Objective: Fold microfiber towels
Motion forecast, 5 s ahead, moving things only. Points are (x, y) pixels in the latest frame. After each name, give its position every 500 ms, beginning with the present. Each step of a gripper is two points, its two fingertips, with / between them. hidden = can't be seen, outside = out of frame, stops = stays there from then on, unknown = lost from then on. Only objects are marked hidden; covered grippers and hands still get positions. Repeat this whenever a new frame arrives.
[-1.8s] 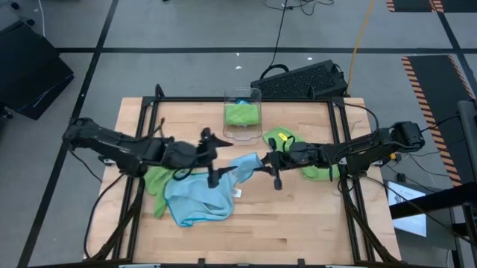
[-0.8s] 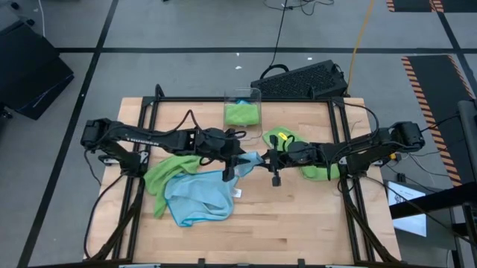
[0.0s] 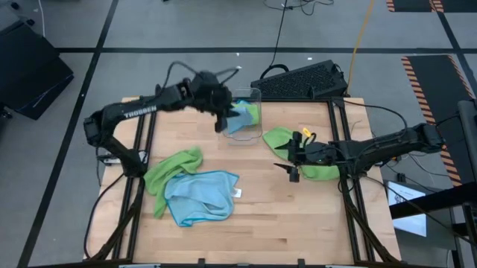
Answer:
folded blue towel: (239, 119) (242, 113) (241, 110) (239, 109) (238, 106) stops
green microfiber towel: (301, 155) (301, 155) (301, 155) (301, 155) (301, 155) (301, 155) (301, 155) (301, 155) (301, 155) (299, 156) (287, 165)
robot's left gripper: (239, 113)/(239, 114) (246, 105)/(246, 106) (243, 107)/(243, 109) (241, 103)/(241, 105) (242, 87)/(244, 96) (240, 97)/(242, 101) (236, 129)/(236, 129) (237, 162)/(237, 163) (236, 182)/(236, 184) (236, 188)/(236, 189) (245, 189)/(245, 191)
robot's right gripper: (273, 162)/(275, 148) (275, 163)/(276, 150) (276, 163)/(277, 150) (275, 163)/(277, 150) (275, 163)/(277, 150) (276, 163)/(277, 150) (277, 167)/(278, 154) (281, 173)/(283, 162) (277, 159)/(281, 150) (277, 155)/(278, 153) (272, 177)/(272, 177)

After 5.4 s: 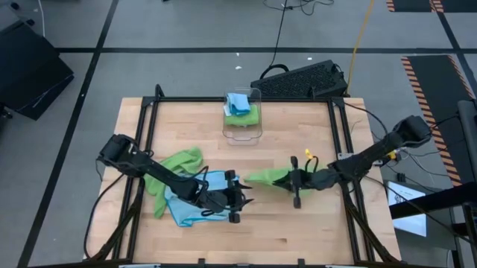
green microfiber towel: (279, 178) (281, 184) (282, 186) (282, 186) (281, 186) (278, 186) (274, 185) (272, 191) (269, 197) (265, 199) (262, 201)
robot's left gripper: (253, 188)/(254, 199) (252, 183)/(254, 196) (254, 189)/(255, 202) (254, 195)/(255, 200) (254, 192)/(254, 192) (244, 186)/(244, 187) (236, 181)/(236, 182) (237, 183)/(237, 184) (230, 197)/(231, 197) (225, 193)/(225, 193) (226, 191)/(226, 192)
robot's right gripper: (272, 184)/(272, 183) (278, 193)/(278, 193) (279, 195)/(279, 195) (279, 195)/(279, 195) (279, 195)/(279, 195) (282, 196)/(281, 185) (290, 202)/(289, 192) (288, 191)/(288, 190) (298, 212)/(298, 211) (295, 182)/(296, 178) (293, 194)/(293, 184)

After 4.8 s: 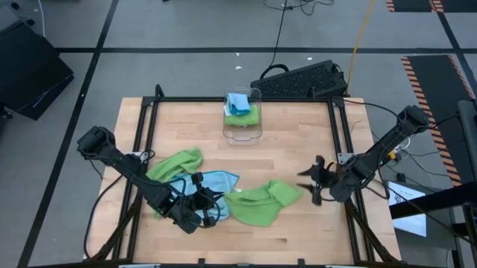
robot's left gripper: (225, 193)/(225, 193) (227, 187)/(227, 188) (228, 185)/(228, 186) (228, 186)/(228, 187) (226, 195)/(226, 196) (208, 201)/(208, 201) (209, 199)/(209, 199) (213, 189)/(213, 190) (216, 180)/(216, 181) (218, 181)/(218, 182) (218, 187)/(218, 188)
robot's right gripper: (296, 183)/(297, 175) (285, 202)/(284, 193) (273, 204)/(272, 192) (276, 187)/(276, 185) (296, 189)/(296, 188) (305, 200)/(305, 199) (297, 196)/(297, 187) (285, 224)/(281, 214) (274, 218)/(271, 209) (276, 211)/(276, 210) (277, 196)/(277, 195)

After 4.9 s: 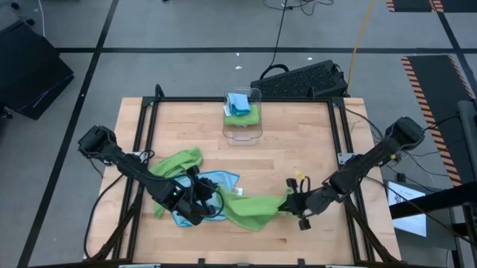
green microfiber towel: (255, 208) (257, 202) (258, 200) (260, 199) (261, 198) (261, 198) (262, 198) (262, 198) (261, 201) (261, 206) (262, 205)
robot's right gripper: (277, 210)/(277, 209) (282, 171)/(284, 166) (289, 203)/(288, 194) (305, 192)/(307, 185) (299, 199)/(300, 191) (297, 190)/(297, 182) (296, 186)/(296, 178) (297, 184)/(297, 181) (295, 193)/(295, 193) (291, 207)/(291, 206) (292, 208)/(290, 199)

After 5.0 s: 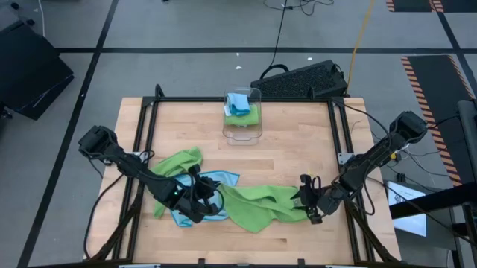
green microfiber towel: (262, 205) (262, 205) (262, 205) (262, 205) (263, 203) (262, 190) (261, 176) (265, 184) (270, 191) (272, 189) (273, 183)
robot's left gripper: (220, 182)/(220, 182) (220, 182)/(221, 182) (220, 182)/(221, 183) (220, 182)/(221, 182) (230, 191)/(230, 192) (222, 148)/(222, 149) (232, 175)/(232, 175) (219, 171)/(219, 171) (217, 173)/(217, 173) (227, 150)/(227, 151) (232, 164)/(232, 165)
robot's right gripper: (292, 208)/(290, 199) (296, 210)/(293, 202) (293, 209)/(290, 201) (289, 206)/(289, 206) (287, 200)/(287, 200) (296, 169)/(296, 169) (298, 177)/(298, 177) (310, 183)/(310, 182) (321, 192)/(321, 192) (320, 164)/(320, 163) (314, 158)/(314, 158)

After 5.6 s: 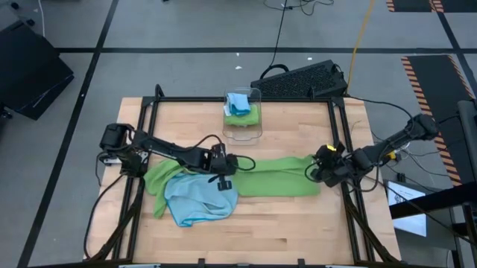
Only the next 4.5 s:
robot's left gripper: (231, 166)/(232, 167) (232, 151)/(233, 154) (235, 170)/(237, 178) (242, 180)/(244, 187) (238, 194)/(240, 202) (211, 195)/(214, 203) (228, 198)/(230, 206) (243, 211)/(246, 223) (248, 210)/(251, 217) (230, 187)/(233, 191)
robot's right gripper: (312, 155)/(313, 155) (312, 144)/(314, 143) (292, 170)/(295, 165) (294, 185)/(296, 182) (299, 193)/(299, 193) (300, 196)/(300, 196) (298, 195)/(298, 195) (287, 186)/(287, 185) (281, 184)/(281, 183) (286, 196)/(286, 195)

